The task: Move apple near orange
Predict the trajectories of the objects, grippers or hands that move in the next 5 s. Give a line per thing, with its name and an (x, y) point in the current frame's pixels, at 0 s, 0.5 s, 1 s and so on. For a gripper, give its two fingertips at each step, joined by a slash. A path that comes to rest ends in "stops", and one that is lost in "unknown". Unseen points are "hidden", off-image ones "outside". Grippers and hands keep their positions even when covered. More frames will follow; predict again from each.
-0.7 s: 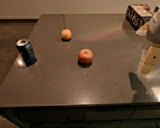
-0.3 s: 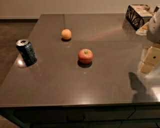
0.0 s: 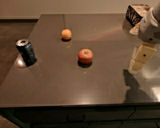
red apple: (85, 56) (85, 56) (85, 56) (85, 56) (85, 56) (85, 56) (85, 56) (84, 53) (84, 45) (84, 37) (82, 35)
robot gripper: (132, 72)/(133, 60) (118, 70)/(119, 58) (106, 68)/(107, 57) (96, 69)/(97, 58) (89, 70)/(91, 59) (85, 70)/(87, 59) (83, 66)/(85, 56) (82, 62)/(84, 53) (81, 52)/(84, 44) (81, 43)/(83, 36) (79, 41)/(82, 34)

